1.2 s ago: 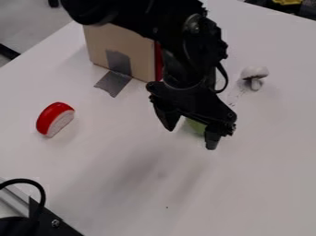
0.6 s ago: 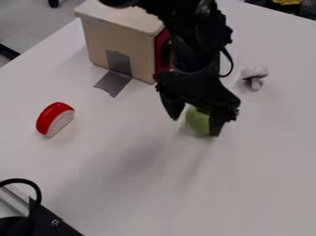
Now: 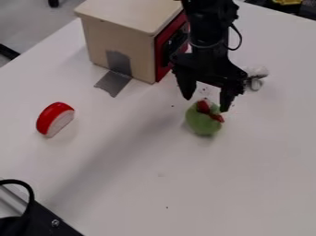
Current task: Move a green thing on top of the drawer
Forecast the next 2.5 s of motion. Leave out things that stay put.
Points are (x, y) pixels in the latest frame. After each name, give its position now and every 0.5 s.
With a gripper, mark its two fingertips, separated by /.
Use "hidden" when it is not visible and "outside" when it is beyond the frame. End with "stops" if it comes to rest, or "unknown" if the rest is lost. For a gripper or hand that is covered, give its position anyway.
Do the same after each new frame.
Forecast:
green plush toy with red bow: (204, 118) (193, 99) (183, 79) (172, 60) (158, 28) (146, 0)
black robot gripper: (188, 99)/(224, 111) (179, 85)/(212, 95) (171, 72)/(201, 79) (162, 58)/(190, 63) outside outside

